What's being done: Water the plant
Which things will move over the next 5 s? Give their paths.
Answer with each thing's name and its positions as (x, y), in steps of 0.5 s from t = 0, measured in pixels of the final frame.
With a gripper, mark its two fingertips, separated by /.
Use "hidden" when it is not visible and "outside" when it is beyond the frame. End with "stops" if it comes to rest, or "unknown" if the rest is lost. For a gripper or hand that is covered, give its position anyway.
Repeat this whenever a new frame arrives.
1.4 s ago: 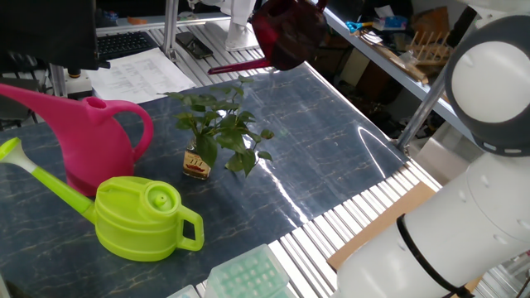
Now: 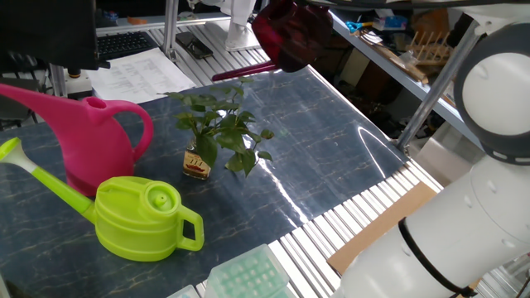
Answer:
gripper: outside outside (299, 1)/outside outside outside outside (303, 4)/outside (304, 4)/(293, 0) outside stops

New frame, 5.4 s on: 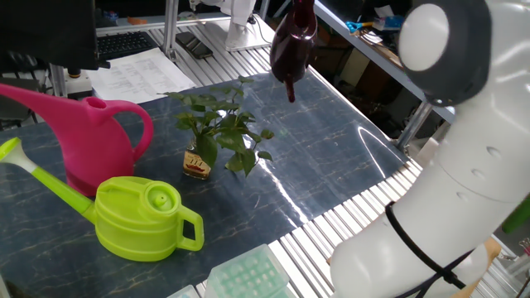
dark red watering can: (293, 46) (288, 52) (282, 64) (277, 74) (272, 85) (267, 94) (267, 99) (266, 103) (266, 106) stops
gripper: (308, 6)/(296, 5) (301, 16)/(289, 15) (294, 27)/(283, 26) (289, 40)/(278, 40) (283, 53)/(273, 53) (279, 65)/(269, 64) (277, 72)/(267, 71) (277, 78)/(267, 77) stops

